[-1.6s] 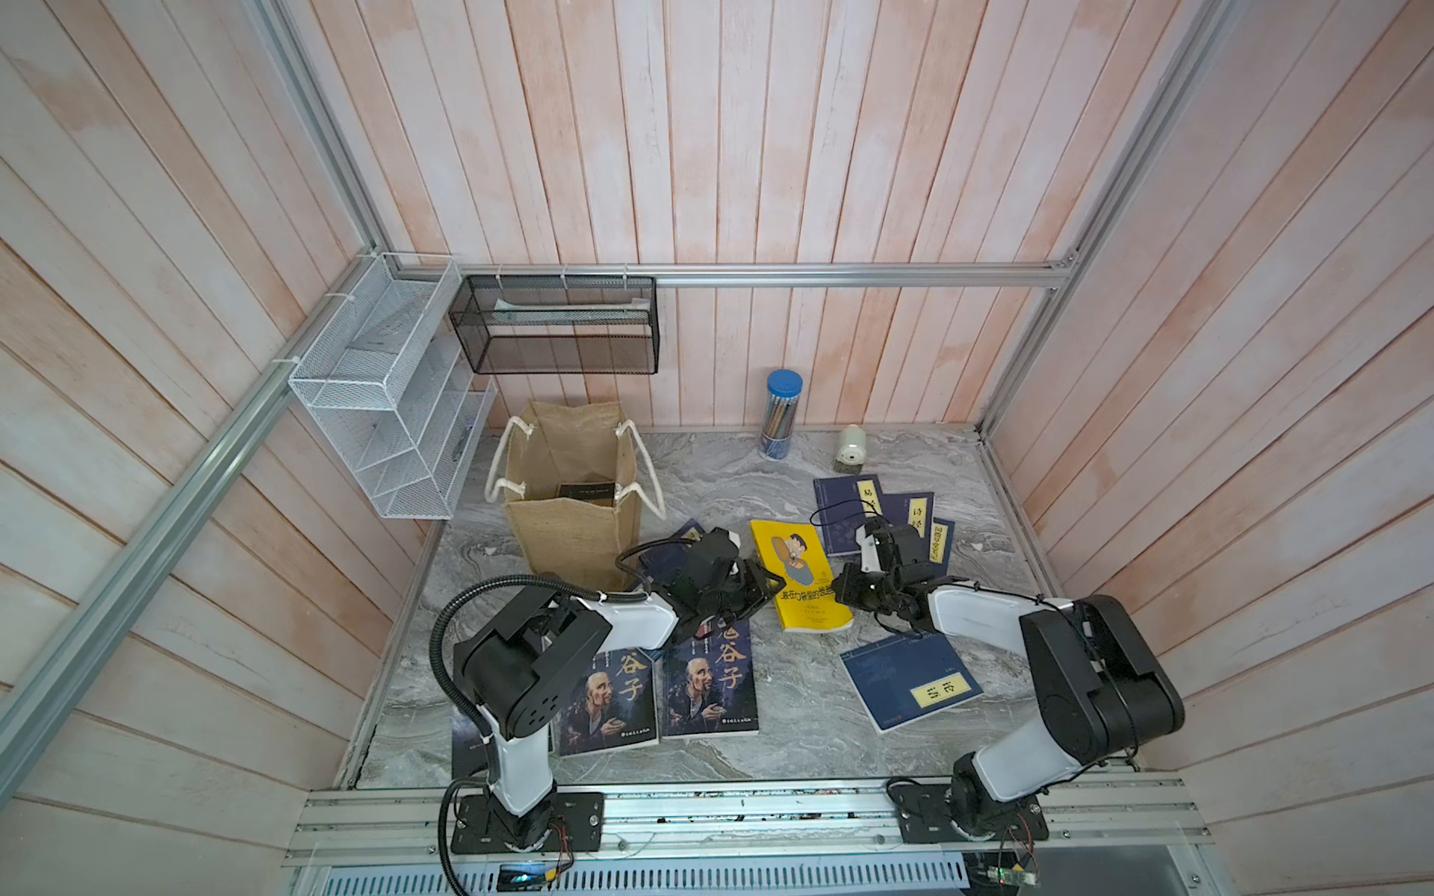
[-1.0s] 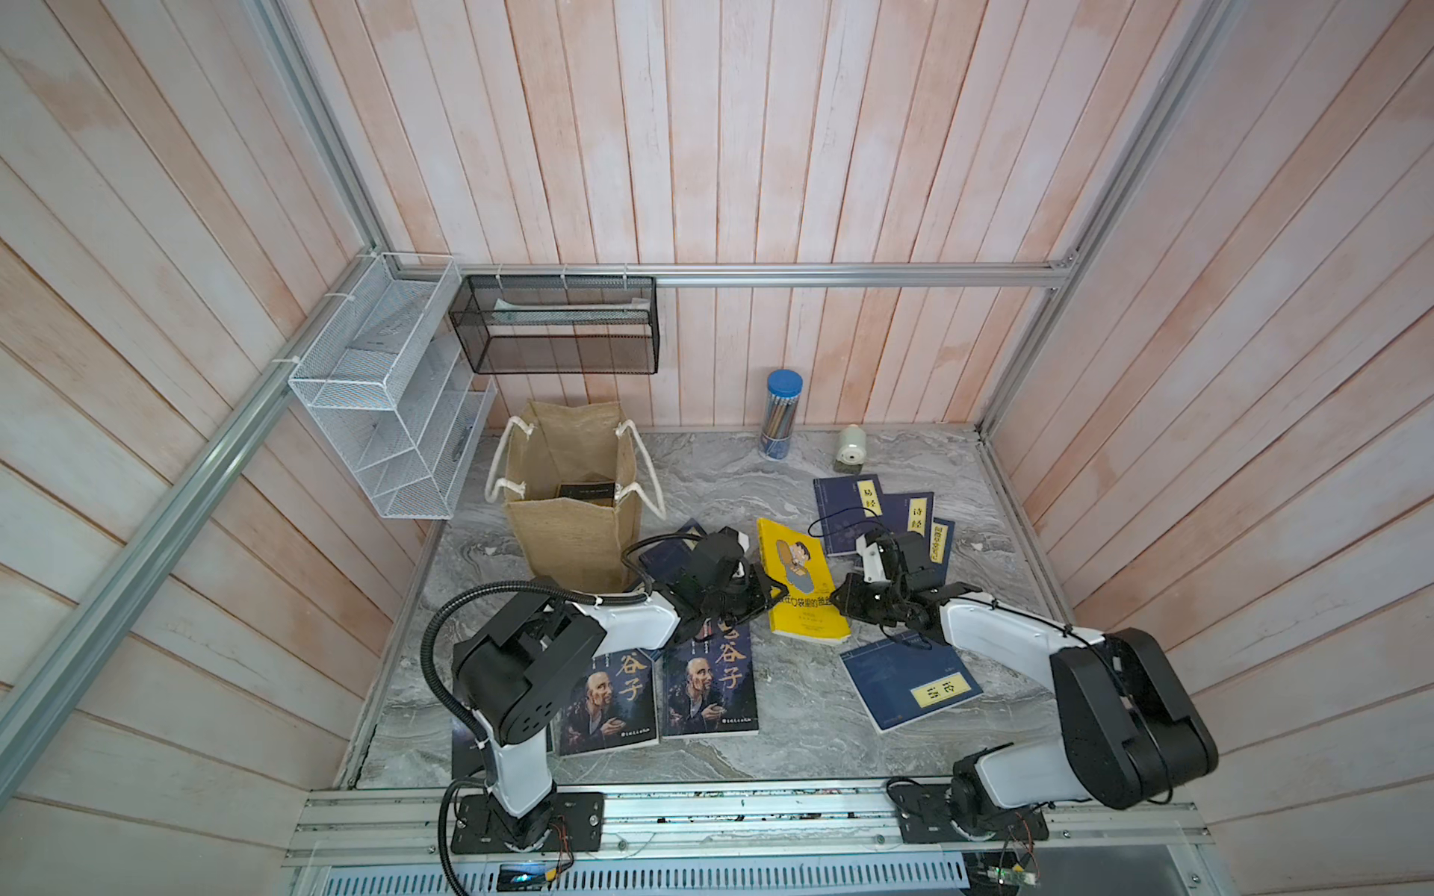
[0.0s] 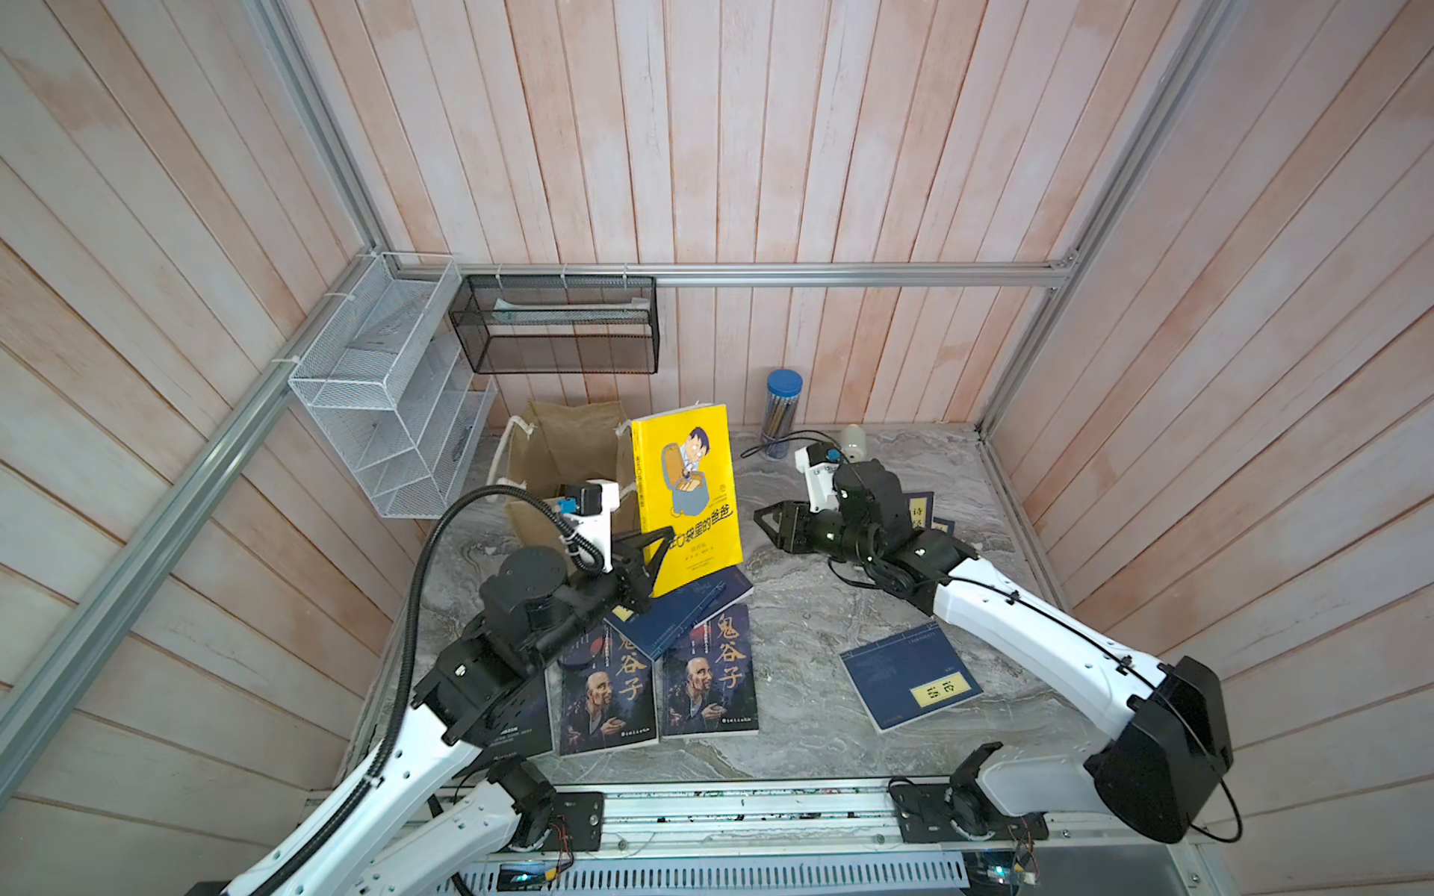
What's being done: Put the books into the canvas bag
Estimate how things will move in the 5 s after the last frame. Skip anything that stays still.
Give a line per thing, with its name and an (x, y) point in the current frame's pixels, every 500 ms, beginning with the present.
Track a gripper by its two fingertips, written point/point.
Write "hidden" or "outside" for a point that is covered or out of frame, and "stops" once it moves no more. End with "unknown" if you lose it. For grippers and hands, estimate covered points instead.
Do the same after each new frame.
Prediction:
yellow book: (686, 495) (633, 502) (580, 509) (572, 467) (533, 418) (552, 429) (566, 445) (576, 455) (589, 455) (602, 455) (616, 447)
robot's left gripper: (665, 529)/(672, 531) (591, 564)/(599, 565) (551, 562)/(560, 562) (553, 505)/(562, 506) (515, 450)/(524, 449) (538, 451)/(546, 450) (549, 474)/(557, 473) (560, 480)/(567, 480) (576, 481)/(582, 481) (596, 489)/(601, 488) (607, 475)/(613, 474)
robot's right gripper: (756, 515)/(773, 515) (675, 479)/(693, 479) (621, 461)/(639, 462) (613, 466)/(630, 467) (625, 476)/(643, 477) (629, 471)/(644, 473) (623, 458)/(623, 458) (627, 449)/(627, 449) (626, 451)/(639, 453) (629, 458)/(629, 458) (651, 443)/(651, 443)

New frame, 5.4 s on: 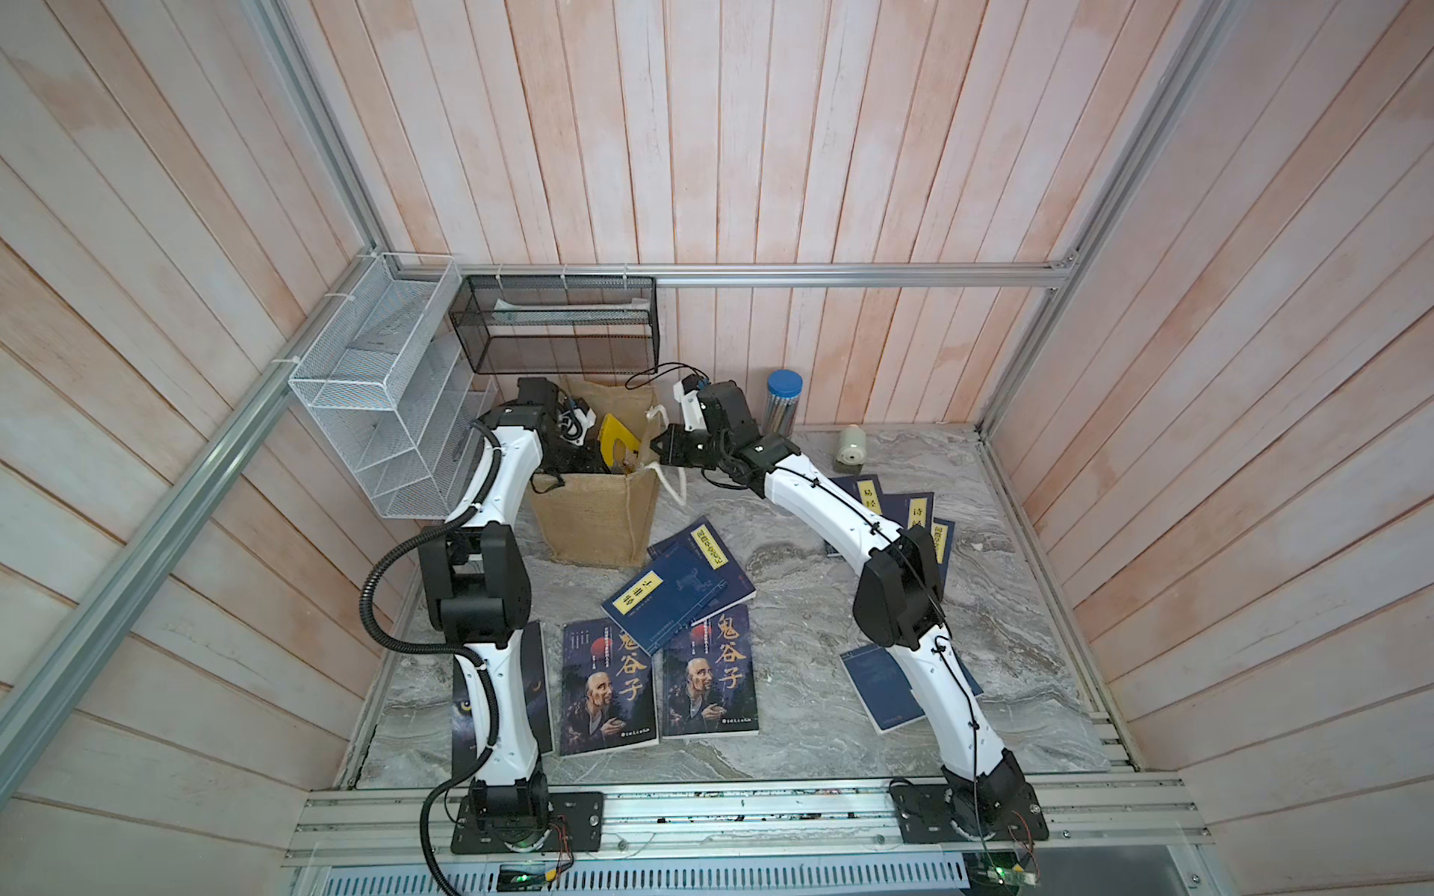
blue book with yellow label: (666, 596) (666, 596) (666, 596) (666, 596) (666, 596) (666, 596) (659, 594) (639, 569) (710, 556) (724, 596) (725, 566)
robot's left gripper: (600, 477)/(610, 475) (568, 460)/(589, 459) (553, 427)/(578, 425) (591, 570)/(614, 566) (620, 649)/(637, 635) (633, 649)/(646, 629) (644, 633)/(647, 626) (623, 601)/(625, 599) (678, 581)/(681, 584) (689, 610)/(691, 614) (688, 596)/(690, 600)
robot's right gripper: (651, 443)/(651, 443) (651, 442)/(655, 443) (659, 431)/(673, 433) (709, 514)/(724, 515) (701, 540)/(715, 541) (695, 561)/(707, 562) (701, 582)/(709, 582) (719, 540)/(737, 534) (735, 531)/(762, 498) (734, 579)/(748, 532) (730, 575)/(730, 573)

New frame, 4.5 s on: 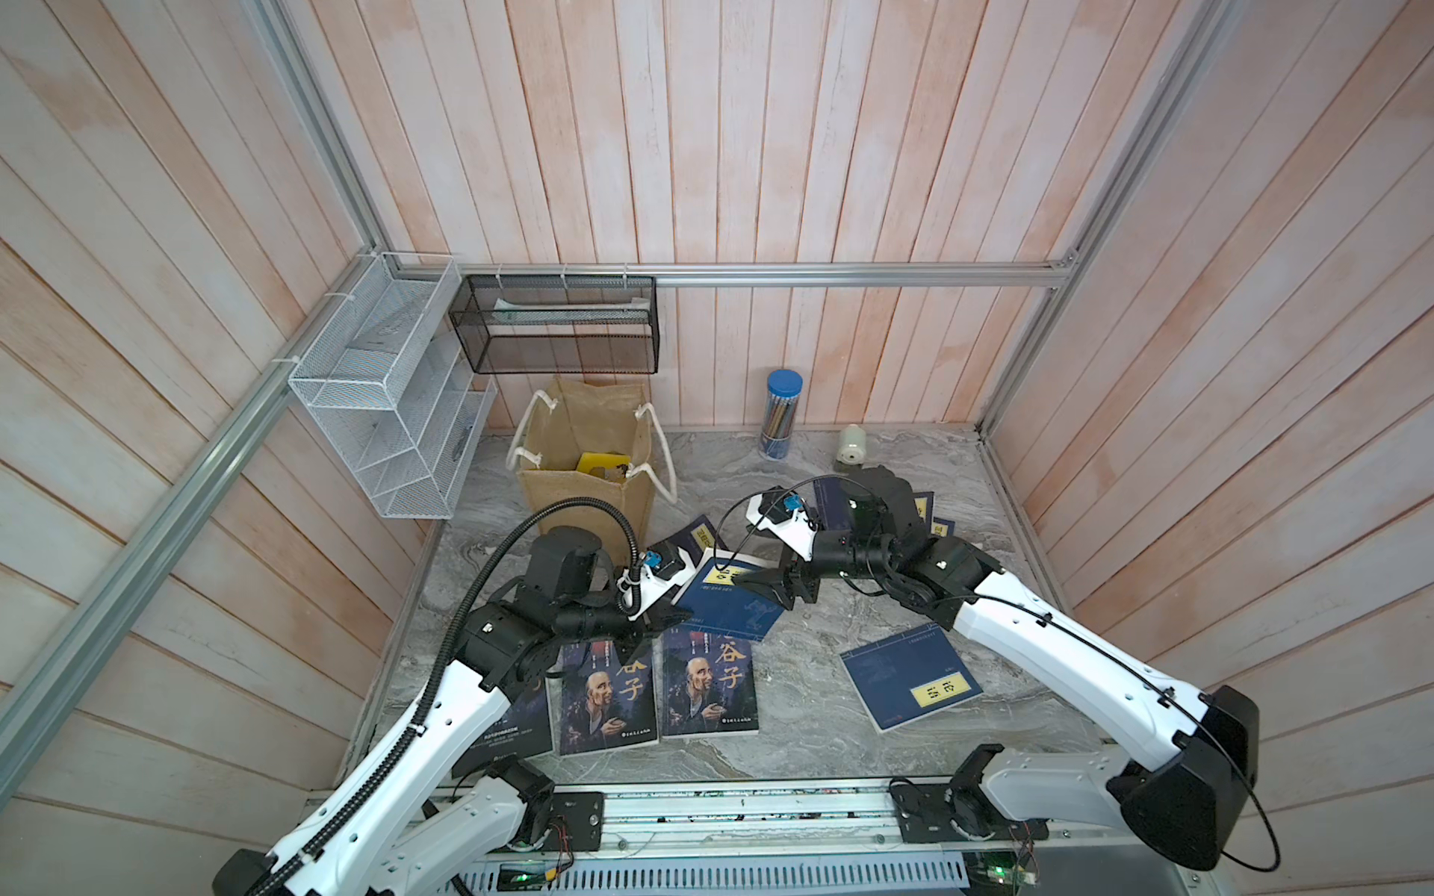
blue book with yellow label: (724, 596) (725, 566) (727, 536) (728, 506) (728, 500) (683, 468) (603, 392) (592, 410) (595, 431) (602, 447) (602, 454)
robot's left gripper: (689, 610)/(691, 614) (688, 596)/(690, 600) (641, 513)/(677, 536) (681, 513)/(701, 518) (686, 506)/(697, 506) (652, 472)/(653, 472) (578, 397)/(581, 397) (568, 398)/(571, 398) (577, 435)/(581, 435) (604, 454)/(607, 455) (594, 460)/(602, 460)
robot's right gripper: (734, 579)/(748, 532) (730, 575)/(730, 573) (752, 516)/(753, 514) (740, 490)/(741, 490) (740, 481)/(741, 481) (724, 455)/(730, 455) (685, 424)/(698, 427) (647, 427)/(660, 431) (639, 438)/(651, 442) (637, 448)/(638, 448) (637, 448)/(638, 448)

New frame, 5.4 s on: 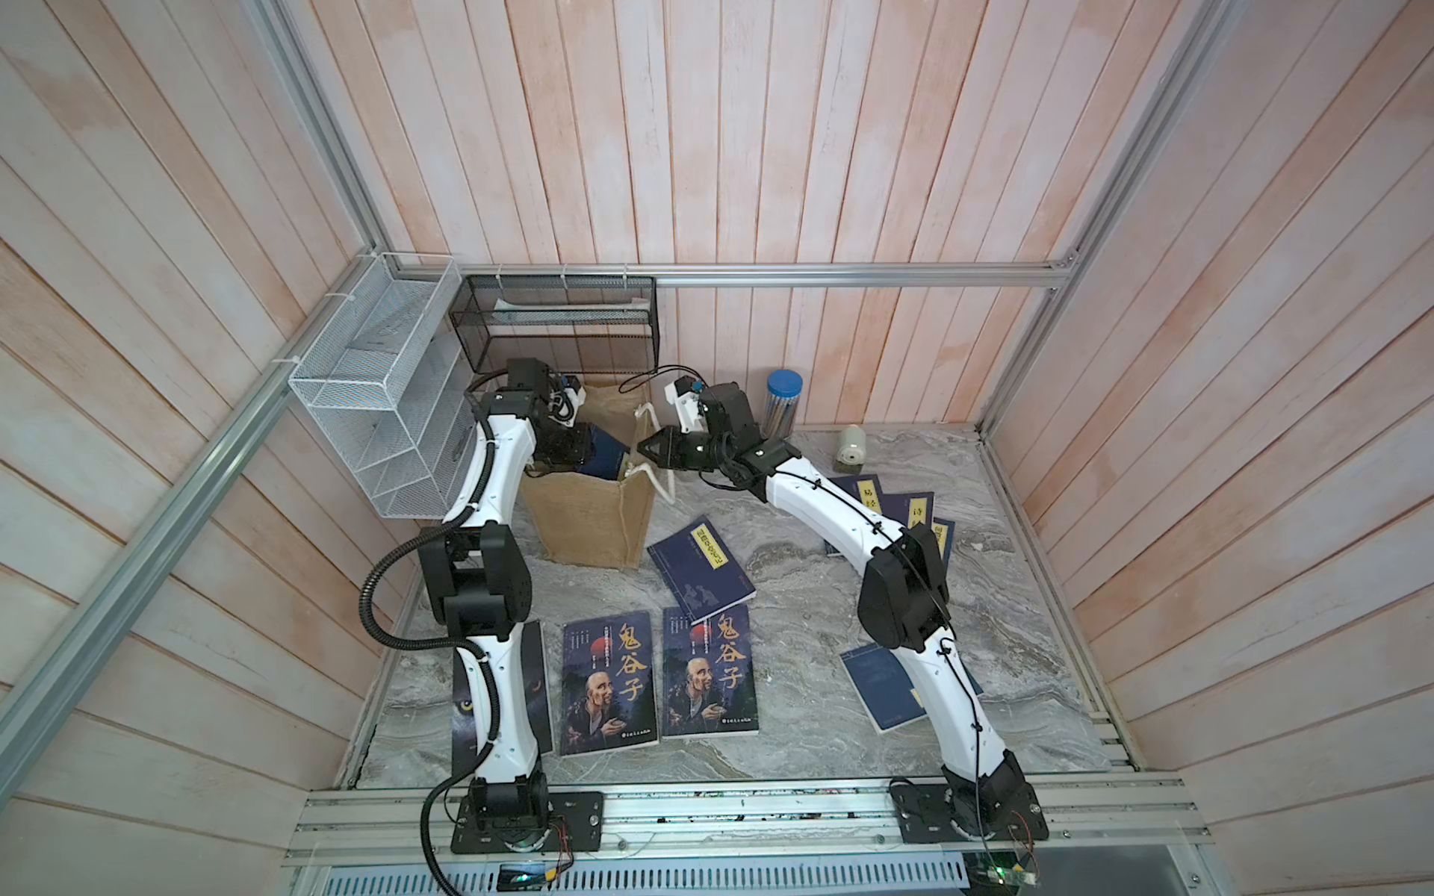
dark navy book with yellow label: (701, 569) (701, 569) (701, 569) (701, 569) (701, 569) (701, 569) (700, 558) (711, 530) (737, 489) (750, 491) (760, 493)
robot's left gripper: (578, 453)/(595, 453) (559, 398)/(582, 400) (612, 483)/(635, 485) (658, 618)/(678, 614) (679, 622)/(696, 613) (689, 614)/(703, 602) (698, 610)/(701, 607) (693, 568)/(696, 567) (712, 555)/(714, 556) stops
robot's right gripper: (636, 447)/(639, 448) (650, 440)/(659, 441) (714, 506)/(725, 507) (749, 546)/(762, 547) (742, 551)/(755, 553) (736, 575)/(745, 577) (740, 586)/(745, 587) (759, 534)/(776, 535) (782, 506)/(800, 503) (781, 503)/(793, 500) (780, 517)/(781, 515)

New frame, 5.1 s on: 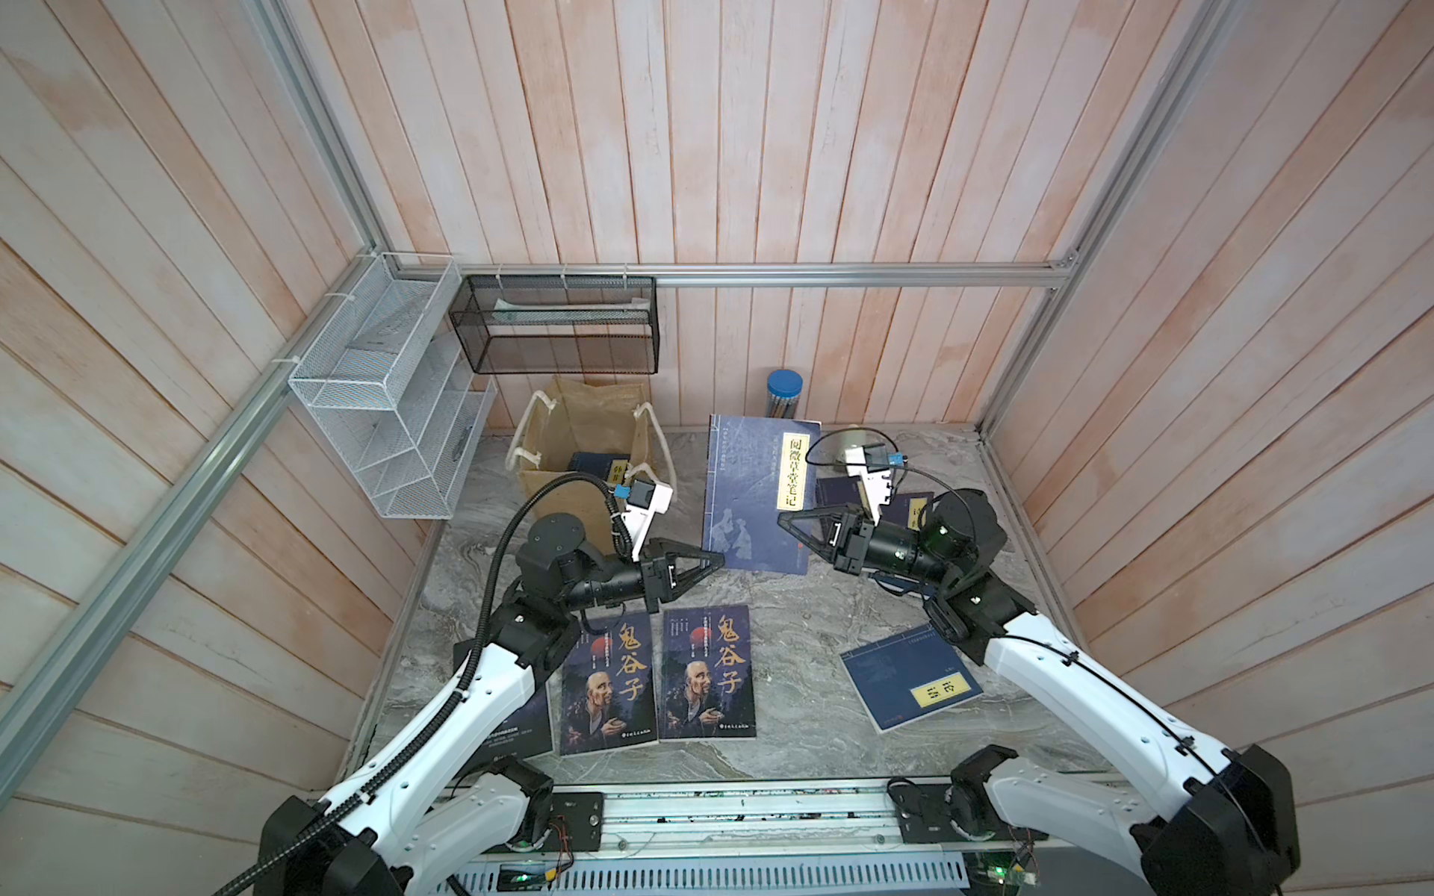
dark navy book with yellow label: (760, 493) (757, 504) (757, 504) (694, 439) (626, 392) (601, 410) (595, 431) (601, 444) (596, 453) (594, 460) (595, 465)
robot's left gripper: (721, 558)/(723, 559) (710, 517)/(720, 524) (722, 502)/(724, 502) (672, 452)/(674, 453) (593, 381)/(597, 382) (578, 401)/(582, 401) (574, 430)/(577, 430) (601, 444)/(604, 445) (596, 467)/(599, 467) (576, 467)/(591, 467) (561, 431)/(582, 431)
robot's right gripper: (781, 516)/(781, 516) (780, 526)/(780, 526) (779, 525)/(779, 525) (769, 485)/(774, 484) (710, 440)/(725, 443) (656, 433)/(671, 437) (637, 438)/(649, 442) stops

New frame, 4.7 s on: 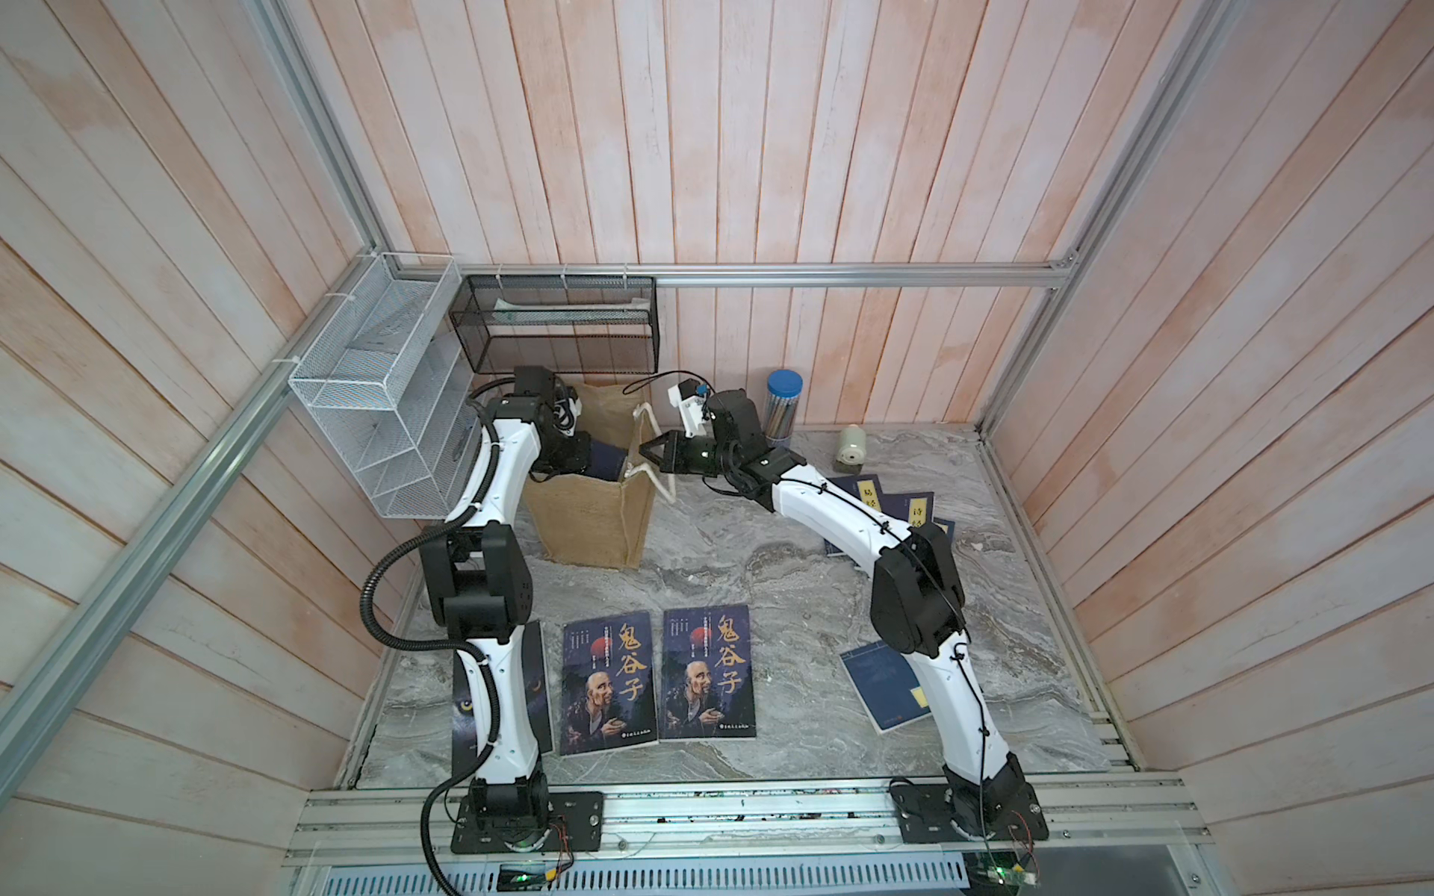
robot's left gripper: (572, 465)/(590, 464) (552, 412)/(574, 412) (588, 547)/(609, 546) (668, 661)/(686, 660) (663, 665)/(683, 661) (681, 653)/(700, 649) (669, 655)/(690, 649) (663, 658)/(686, 651) (663, 658)/(686, 651) (670, 652)/(694, 646) (655, 663)/(681, 659)
robot's right gripper: (639, 450)/(639, 450) (648, 453)/(657, 454) (709, 540)/(720, 542) (727, 636)/(739, 637) (730, 638)/(739, 639) (731, 640)/(741, 641) (742, 639)/(754, 640) stops

